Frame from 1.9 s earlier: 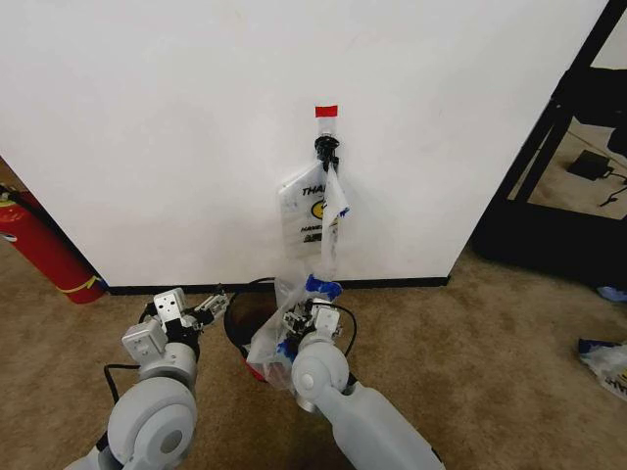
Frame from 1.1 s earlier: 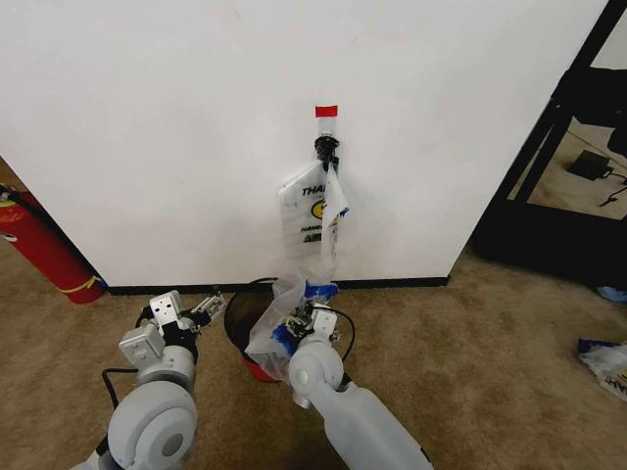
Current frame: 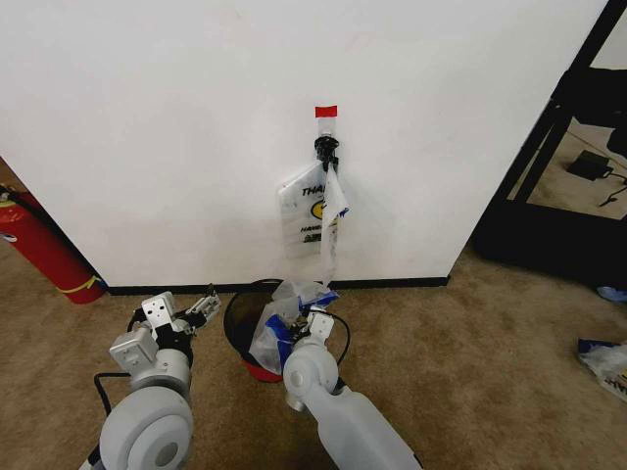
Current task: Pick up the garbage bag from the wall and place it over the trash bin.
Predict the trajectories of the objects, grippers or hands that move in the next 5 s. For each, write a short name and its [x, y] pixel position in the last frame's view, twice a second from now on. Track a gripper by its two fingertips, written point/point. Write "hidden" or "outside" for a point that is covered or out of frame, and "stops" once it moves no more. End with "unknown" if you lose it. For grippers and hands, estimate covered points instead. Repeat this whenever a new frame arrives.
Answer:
translucent plastic bag with blue trim: [289, 325] [295, 321] [310, 322] [326, 322] [335, 321] [333, 318] [337, 316] [341, 314] stops
red trash bin with black rim: [266, 330] [268, 323] [282, 319] [296, 315] [305, 313] [308, 313] [311, 311] [315, 309] stops
robot's left gripper: [168, 303]/[211, 286] [186, 282]/[231, 271] [273, 270]/[316, 283] [301, 292]/[340, 308] [302, 295]/[322, 304] [314, 293]/[314, 293] [285, 284]/[285, 284] [286, 269]/[302, 276] [333, 260]/[367, 291] [327, 278]/[352, 299] [336, 293]/[342, 298]
robot's right gripper: [306, 323]/[306, 323] [312, 306]/[311, 306] [334, 295]/[334, 295] [349, 300]/[349, 300] [348, 304]/[348, 304] [348, 306]/[348, 306] [359, 306]/[359, 306] stops

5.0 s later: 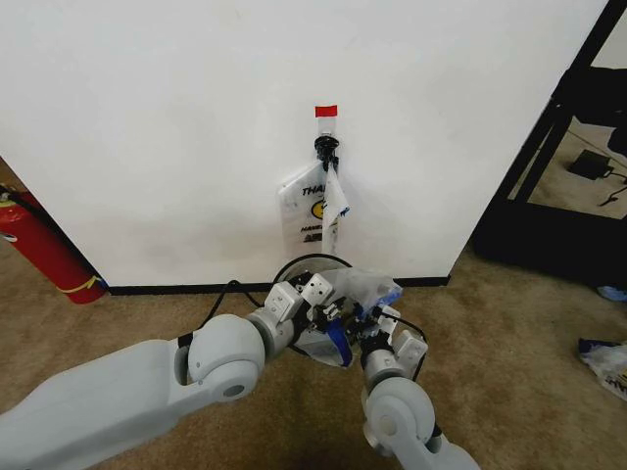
translucent plastic bag with blue trim: [343, 313] [338, 315] [315, 329] [307, 324] [316, 318] [325, 314] [328, 317] stops
red trash bin with black rim: [316, 307] [312, 312] [297, 335] [296, 340] [315, 328] [322, 324] [326, 326] [330, 327] stops
robot's left gripper: [336, 293]/[342, 298] [339, 284]/[339, 284] [309, 251]/[310, 251] [266, 258]/[266, 259] [254, 290]/[254, 290] [254, 267]/[266, 276] [279, 252]/[310, 284] [333, 287]/[365, 326] [331, 302]/[353, 333] [329, 315]/[336, 325] [321, 321]/[321, 321]
robot's right gripper: [359, 306]/[359, 306] [356, 310]/[356, 310] [342, 319]/[342, 319] [341, 315]/[340, 315] [363, 300]/[363, 300] [370, 308]/[370, 308] [375, 313]/[375, 313] [372, 317]/[372, 317] [372, 316]/[372, 316] [371, 317]/[371, 317] [377, 314]/[377, 314]

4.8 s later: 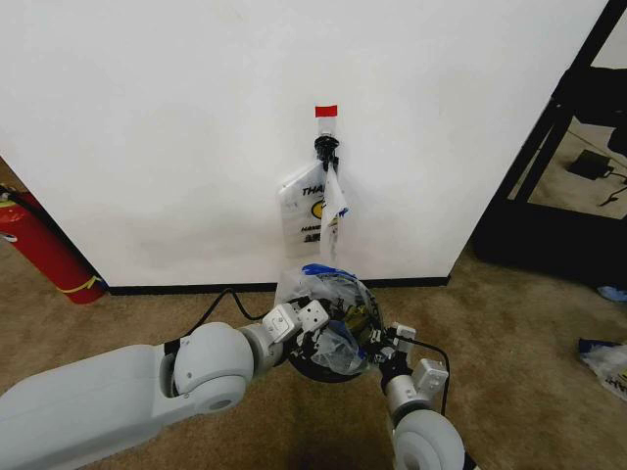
translucent plastic bag with blue trim: [329, 318] [332, 320] [334, 322] [337, 324] [340, 319] [343, 314] [351, 303] [356, 295] [358, 294] stops
red trash bin with black rim: [330, 327] [333, 324] [337, 322] [340, 319] [343, 316] [345, 312] [354, 302] [360, 294] stops
robot's left gripper: [326, 321]/[326, 321] [306, 329]/[307, 329] [299, 349]/[299, 349] [294, 370]/[294, 370] [305, 352]/[306, 352] [287, 358]/[299, 368] [292, 356]/[328, 369] [303, 348]/[330, 339] [319, 355]/[345, 344] [329, 345]/[348, 334] [336, 344]/[342, 342]
robot's right gripper: [373, 316]/[373, 316] [377, 316]/[377, 316] [384, 317]/[384, 317] [385, 316]/[385, 316] [382, 313]/[382, 313] [388, 313]/[388, 312] [390, 312]/[390, 312] [410, 300]/[410, 300] [403, 311]/[403, 311] stops

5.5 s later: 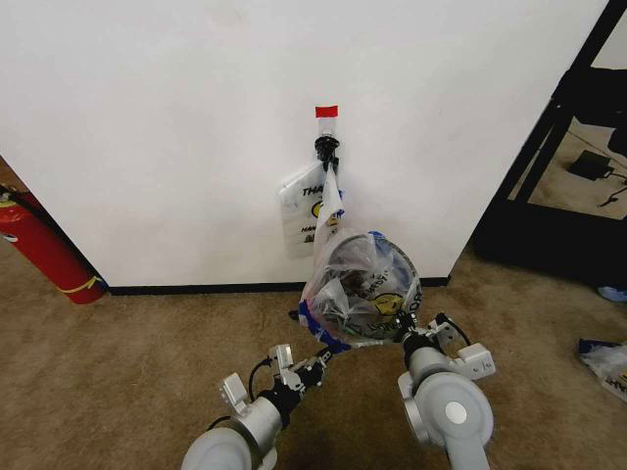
robot's left gripper: [335, 347]/[335, 347] [334, 350]/[334, 350] [333, 353]/[333, 353] [316, 363]/[331, 363] [292, 372]/[325, 372] [272, 350]/[306, 349] [280, 299]/[311, 310] [331, 303]/[340, 309] [357, 295]/[357, 295] [366, 286]/[366, 286] [371, 293]/[371, 293]
robot's right gripper: [401, 311]/[401, 311] [399, 314]/[399, 314] [397, 316]/[397, 316] [401, 316]/[401, 316] [402, 314]/[402, 314] [402, 311]/[402, 311] [408, 309]/[408, 309] [409, 306]/[409, 306] [410, 300]/[409, 300] [411, 302]/[411, 302] [406, 301]/[406, 301]

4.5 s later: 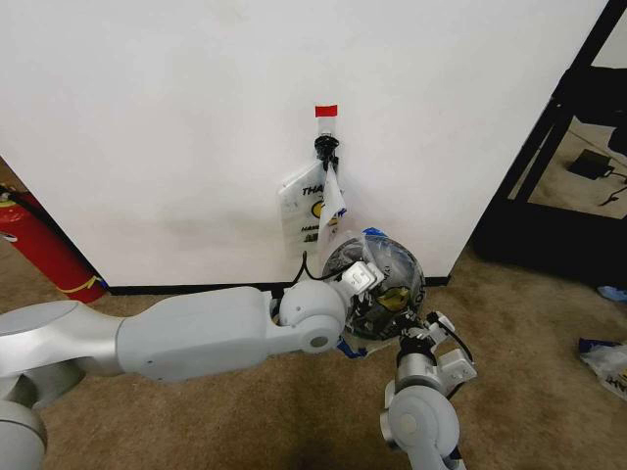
translucent plastic bag with blue trim: [370, 294] [365, 293] [361, 294] [358, 297] [361, 296] [357, 295] [358, 295] [352, 295] [346, 295] [355, 294] [362, 294]
red trash bin with black rim: [371, 289] [366, 289] [361, 289] [358, 291] [361, 290] [358, 289] [358, 289] [353, 291] [347, 292] [355, 289] [364, 289]
robot's left gripper: [366, 286]/[366, 286] [371, 293]/[371, 293] [370, 299]/[371, 299] [369, 300]/[369, 300] [363, 283]/[363, 283] [364, 281]/[364, 281] [358, 283]/[358, 283] [342, 290]/[342, 291] [349, 294]/[349, 294] [359, 276]/[360, 277] [348, 258]/[360, 263]
robot's right gripper: [411, 302]/[411, 302] [406, 301]/[406, 301] [402, 302]/[402, 301] [403, 302]/[403, 302] [402, 301]/[402, 301] [399, 300]/[399, 300] [403, 300]/[403, 300] [397, 298]/[397, 298] [387, 299]/[387, 299] [398, 299]/[398, 299] [406, 301]/[406, 301]

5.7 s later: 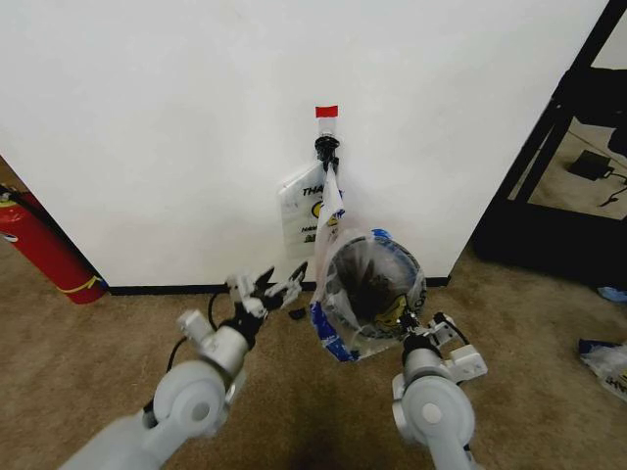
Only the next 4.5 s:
translucent plastic bag with blue trim: [366, 295] [370, 293] [367, 293] [363, 294] [360, 293] [356, 293] [355, 292] [355, 291] [355, 291] [342, 309]
red trash bin with black rim: [371, 289] [375, 288] [372, 288] [368, 289] [364, 291] [361, 293] [361, 291] [363, 291] [363, 292] [350, 308]
robot's left gripper: [275, 274]/[303, 268] [294, 312]/[322, 315] [306, 315]/[319, 316] [307, 312]/[307, 312] [302, 301]/[302, 301] [306, 309]/[313, 310] [287, 305]/[311, 309] [264, 303]/[295, 305] [277, 321]/[309, 329] [224, 291]/[257, 289]
robot's right gripper: [410, 307]/[410, 307] [412, 307]/[412, 307] [407, 309]/[407, 308] [406, 310]/[406, 310] [397, 313]/[397, 312] [396, 312]/[396, 312] [395, 310]/[395, 310] [399, 309]/[399, 309] [398, 310]/[398, 310] [393, 324]/[393, 324]

